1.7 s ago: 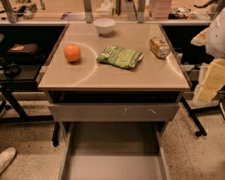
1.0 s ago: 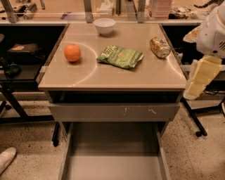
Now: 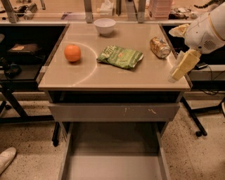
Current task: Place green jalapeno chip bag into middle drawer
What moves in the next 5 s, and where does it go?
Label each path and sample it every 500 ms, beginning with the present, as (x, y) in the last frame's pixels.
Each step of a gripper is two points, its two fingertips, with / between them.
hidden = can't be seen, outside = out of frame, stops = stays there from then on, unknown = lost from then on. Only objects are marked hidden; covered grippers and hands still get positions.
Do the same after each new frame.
robot gripper: (171, 80)/(169, 32) (164, 80)/(165, 34) (157, 81)/(161, 37) (147, 76)/(153, 38) (137, 71)/(145, 40) (127, 68)/(138, 41) (122, 68)/(132, 43) (119, 67)/(128, 45) (118, 64)/(125, 49) (119, 61)/(123, 51) (119, 61)/(123, 54)

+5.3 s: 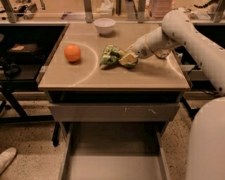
green jalapeno chip bag: (119, 57) (131, 56) (149, 63) (156, 89) (157, 112) (153, 115) (143, 131) (136, 149) (133, 154) (131, 153) (128, 153)
robot gripper: (119, 62)/(122, 55) (132, 63)/(136, 53) (150, 71)/(153, 57) (159, 98)/(161, 82) (160, 121)/(161, 106) (156, 124)/(157, 108) (146, 140)/(147, 125) (138, 156)/(140, 143) (136, 160)/(137, 148) (133, 159)/(135, 148) (129, 159)/(131, 149)

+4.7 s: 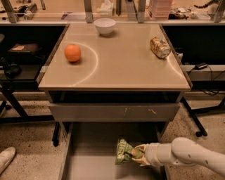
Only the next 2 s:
green jalapeno chip bag: (130, 153) (126, 153) (124, 154) (123, 154) (122, 154)
robot gripper: (132, 159)/(134, 148) (128, 159)/(130, 149) (125, 160)/(128, 150) (124, 160)/(127, 150) (123, 160)/(126, 150)

